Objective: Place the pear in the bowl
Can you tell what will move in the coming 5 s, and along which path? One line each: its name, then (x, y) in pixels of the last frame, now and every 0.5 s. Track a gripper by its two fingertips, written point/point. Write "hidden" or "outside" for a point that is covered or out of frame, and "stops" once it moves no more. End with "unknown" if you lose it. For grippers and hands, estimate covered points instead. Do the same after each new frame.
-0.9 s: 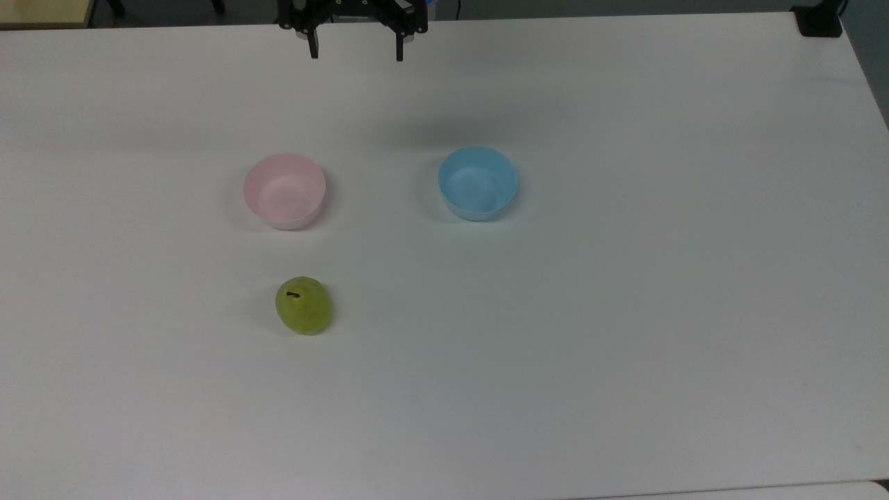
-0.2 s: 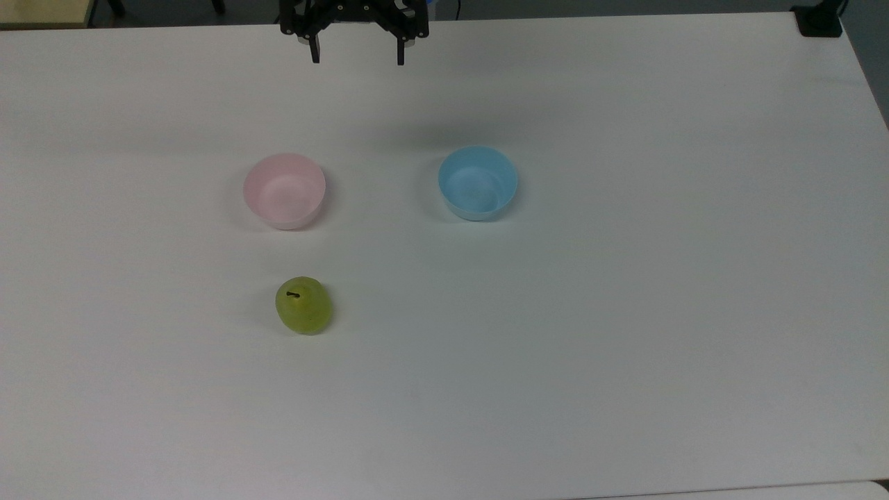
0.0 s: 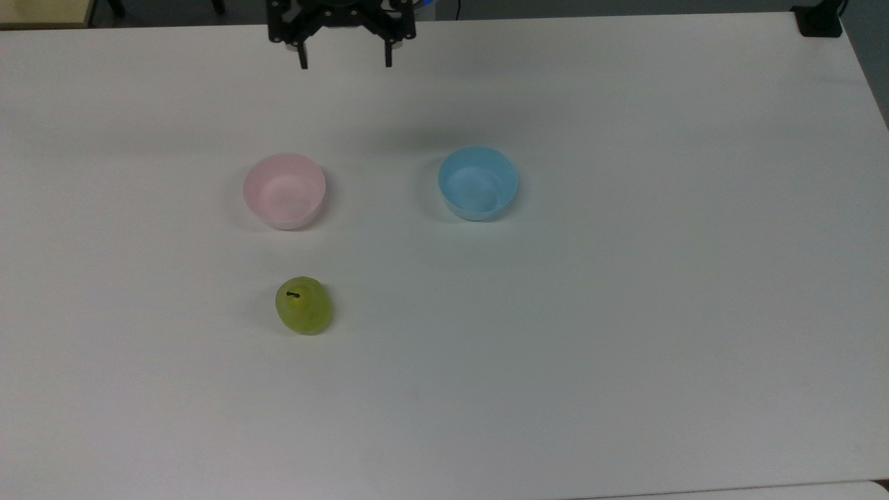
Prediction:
green pear: (303, 306) (303, 306) (303, 306) (303, 306) (302, 306) (297, 308) (288, 284) (274, 215) (276, 181) (286, 186) (289, 186)
gripper: (307, 63)/(383, 61) (279, 134)/(352, 132) (252, 225)/(322, 225) (255, 266)/(322, 266) (266, 300)/(329, 299) (274, 306)/(319, 305) (261, 287)/(310, 287) (249, 215)/(298, 217) (252, 176)/(297, 177) (263, 182)/(306, 183) (263, 186)/(309, 187)

